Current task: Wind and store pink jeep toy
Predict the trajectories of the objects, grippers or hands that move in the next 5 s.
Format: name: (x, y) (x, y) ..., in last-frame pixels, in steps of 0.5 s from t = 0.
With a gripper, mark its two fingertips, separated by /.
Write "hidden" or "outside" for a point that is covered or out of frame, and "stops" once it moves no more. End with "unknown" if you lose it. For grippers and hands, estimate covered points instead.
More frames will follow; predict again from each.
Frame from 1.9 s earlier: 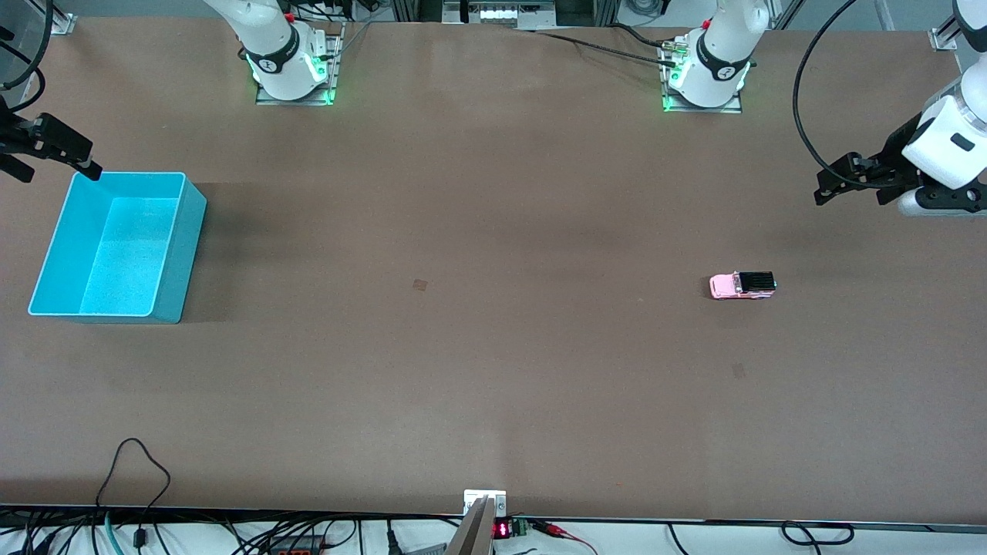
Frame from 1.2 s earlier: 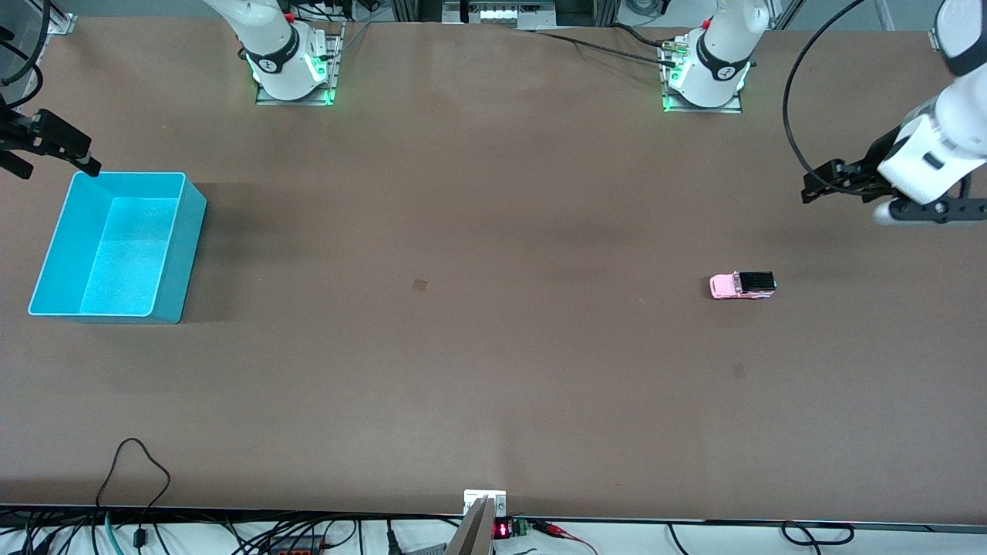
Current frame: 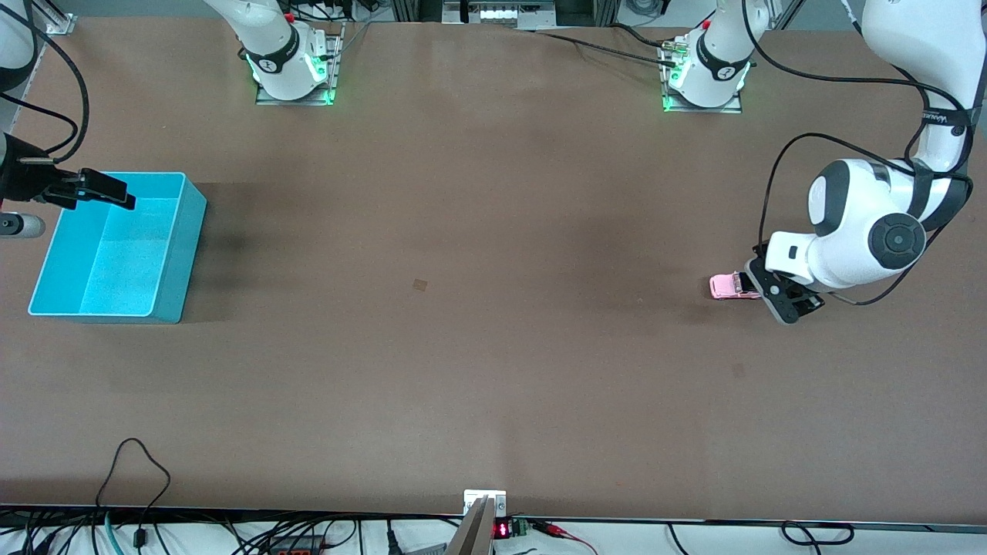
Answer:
pink jeep toy: (742, 285) (742, 285) (742, 285) (742, 285) (742, 285) (743, 284) (747, 284) (761, 284) (779, 285) (800, 285) (823, 284)
robot's left gripper: (756, 263)/(781, 300) (754, 261)/(763, 301) (758, 263)/(763, 302) (753, 265)/(758, 302) (751, 271)/(755, 297) (753, 274)/(754, 295) (755, 274)/(756, 295) (767, 274)/(769, 295) (788, 275)/(791, 295) (809, 274)/(813, 294) (831, 272)/(836, 292)
robot's right gripper: (77, 203)/(130, 204) (84, 200)/(136, 200) (85, 199)/(138, 199) (87, 198)/(139, 197) (87, 197)/(140, 196) (92, 198)/(145, 196) stops

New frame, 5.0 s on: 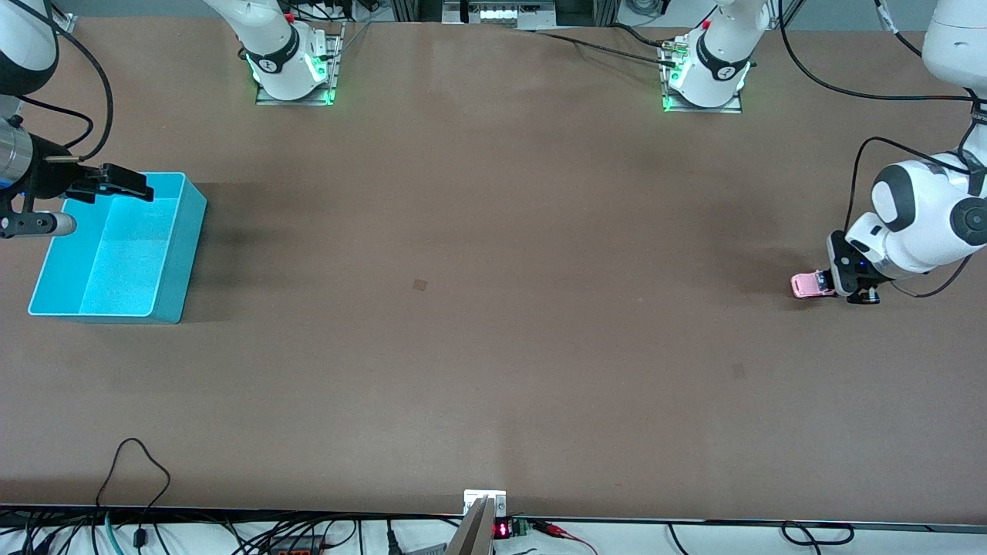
pink jeep toy: (824, 284) (842, 282) (816, 283) (743, 289) (653, 296) (545, 304) (443, 309) (347, 313) (283, 316) (235, 317) (224, 318)
robot's left gripper: (832, 272)/(837, 292) (852, 270)/(857, 290) (834, 257)/(836, 296) (850, 248)/(851, 291) (819, 257)/(817, 299) (779, 270)/(776, 313) (769, 278)/(792, 321) (744, 287)/(788, 316) (785, 296)/(837, 310) (824, 280)/(879, 282) (842, 262)/(898, 261)
robot's right gripper: (96, 197)/(149, 195) (96, 196)/(149, 194) (97, 196)/(149, 194) (97, 196)/(150, 194) (97, 196)/(150, 194) (99, 196)/(152, 194) (100, 195)/(152, 192) (131, 203)/(180, 188) (160, 246)/(198, 212) (197, 289)/(213, 245) (203, 321)/(217, 279)

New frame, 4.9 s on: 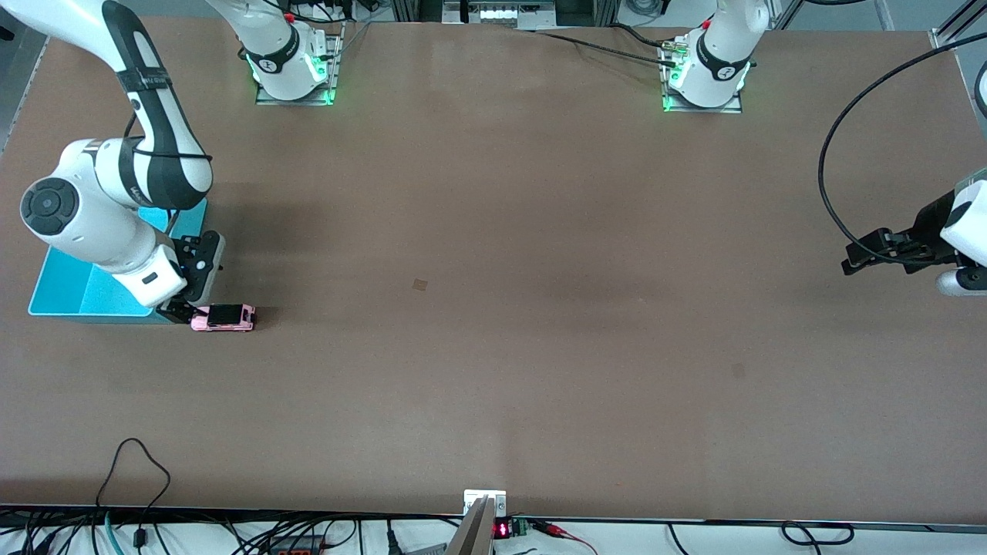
pink jeep toy: (224, 318) (224, 318) (224, 318) (224, 316) (221, 313) (137, 273) (109, 240) (131, 239) (150, 238) stops
robot's left gripper: (846, 268)/(902, 267) (837, 257)/(893, 257) (833, 248)/(889, 247) (839, 229)/(896, 228) (835, 223)/(893, 223) (840, 223)/(898, 222) stops
robot's right gripper: (202, 313)/(215, 271) (207, 331)/(218, 291) (219, 333)/(228, 294) (226, 326)/(231, 306) (216, 323)/(226, 303) (110, 279)/(132, 264) (99, 250)/(123, 244) (137, 245)/(159, 244) (139, 243)/(160, 244) (127, 241)/(164, 243) (91, 240)/(136, 241)

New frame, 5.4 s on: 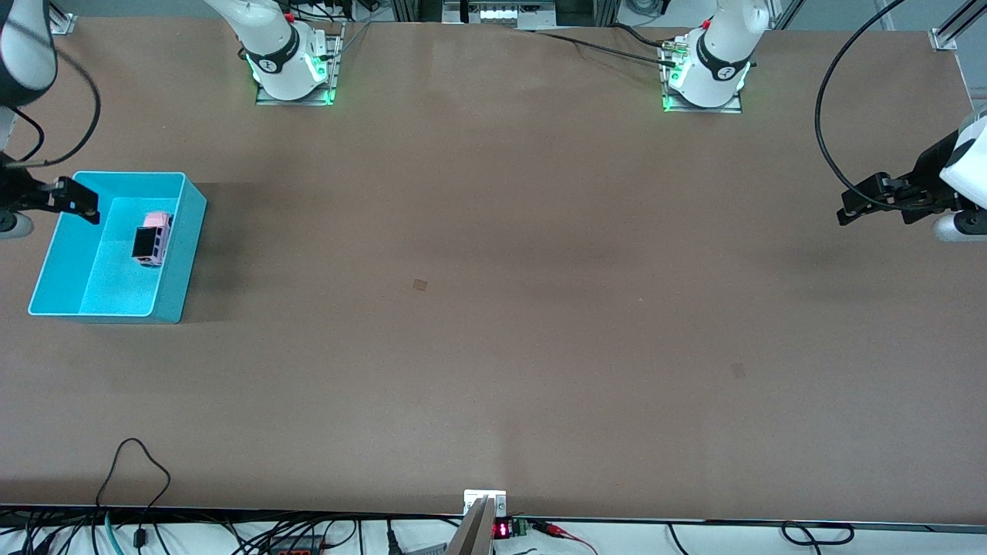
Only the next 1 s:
robot's right gripper: (33, 225)/(95, 220) (74, 200)/(135, 186) (94, 198)/(154, 187)

